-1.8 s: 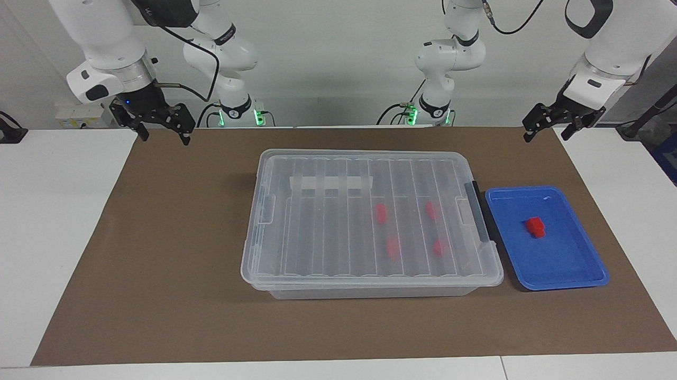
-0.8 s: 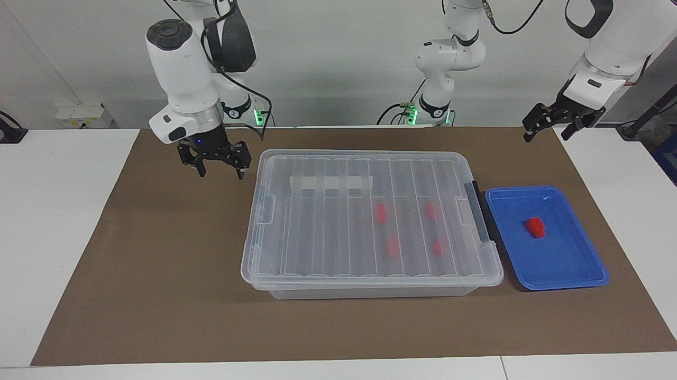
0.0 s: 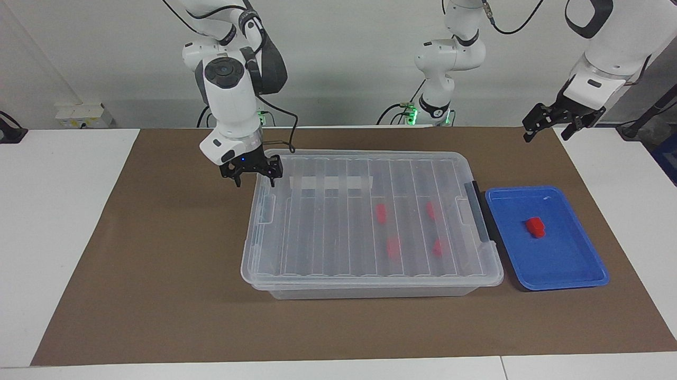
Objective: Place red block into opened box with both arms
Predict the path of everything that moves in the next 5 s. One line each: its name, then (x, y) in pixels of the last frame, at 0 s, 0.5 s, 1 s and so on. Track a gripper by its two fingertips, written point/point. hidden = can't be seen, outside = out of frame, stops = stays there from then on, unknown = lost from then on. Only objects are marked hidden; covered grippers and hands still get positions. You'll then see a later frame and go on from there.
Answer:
clear plastic box lid: (368, 216) (362, 216) (338, 216) (307, 216) (283, 216) (278, 216) stops
robot's left gripper: (529, 139)/(564, 137) (529, 139)/(564, 137) (529, 139)/(564, 137) (530, 139)/(565, 137) (543, 141)/(577, 137) (557, 172)/(586, 165) (545, 205)/(573, 198) (531, 232)/(558, 228) (530, 232)/(555, 230) (529, 230)/(546, 229) (535, 228)/(545, 226)
robot's right gripper: (240, 185)/(272, 185) (230, 186)/(262, 185) (203, 191)/(236, 187) (174, 193)/(207, 182) (153, 195)/(186, 180) (151, 195)/(183, 179) (147, 195)/(179, 179) (154, 179)/(189, 169) (173, 166)/(209, 167) (158, 147)/(195, 153) (146, 141)/(184, 148)

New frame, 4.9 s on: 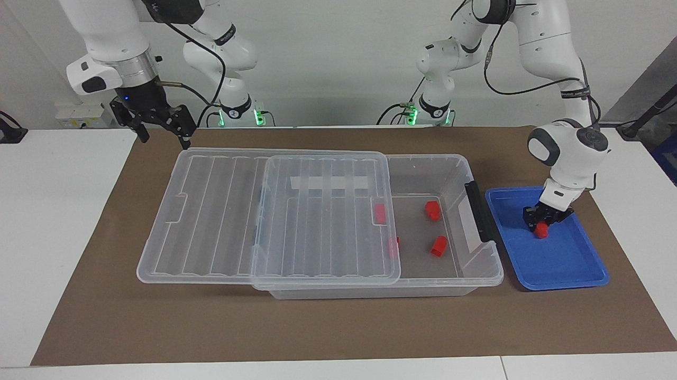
red block: (541, 228) (553, 210) (506, 196) (461, 201) (436, 214) (421, 223) (418, 227) stops
robot's left gripper: (533, 229)/(545, 228) (548, 208)/(558, 206) (494, 197)/(503, 193) (445, 203)/(454, 198) (427, 217)/(436, 213) (413, 226)/(422, 223) (410, 229)/(420, 226) (409, 230)/(419, 226) (409, 231)/(419, 227) (407, 231)/(422, 225) (409, 227)/(425, 221)
robot's right gripper: (147, 140)/(186, 147) (148, 140)/(186, 147) (148, 140)/(187, 146) (145, 140)/(184, 146) (149, 141)/(187, 146) (149, 144)/(187, 149) (159, 153)/(179, 156) (152, 172)/(153, 172) (142, 193)/(142, 193) (147, 208)/(148, 208) (151, 212)/(151, 213)

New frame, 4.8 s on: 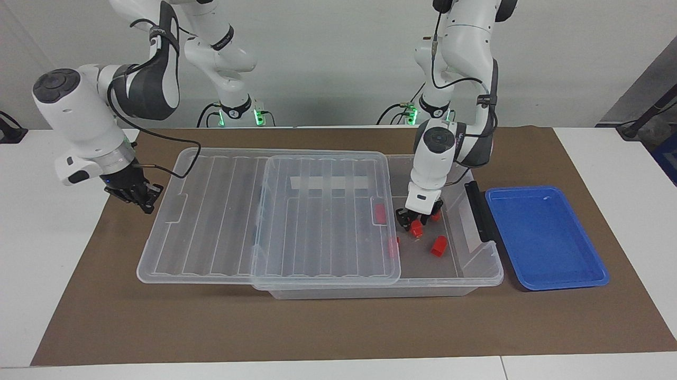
clear plastic box lid: (276, 216) (276, 216) (279, 216) (304, 217) (333, 217) (354, 216) (363, 216) stops
robot's left gripper: (407, 230)/(423, 224) (413, 220)/(429, 214) (449, 192)/(467, 184) (516, 162)/(538, 155) (532, 146)/(567, 140) (536, 145)/(572, 140) (540, 146)/(575, 140) (533, 143)/(571, 140) (525, 143)/(563, 142) stops
robot's right gripper: (150, 211)/(150, 211) (153, 213)/(153, 213) (157, 214)/(157, 214) (182, 212)/(183, 212) (216, 208)/(217, 208) (238, 203)/(239, 203) (247, 201)/(247, 200) (252, 199)/(252, 199) (246, 196)/(246, 196) (209, 183)/(216, 183) (171, 161)/(207, 164)

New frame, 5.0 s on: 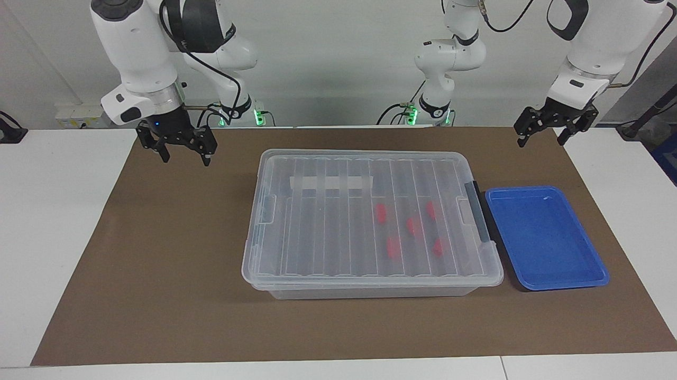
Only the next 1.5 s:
robot's right gripper: (171, 161)/(207, 164) (159, 136)/(198, 141) stops

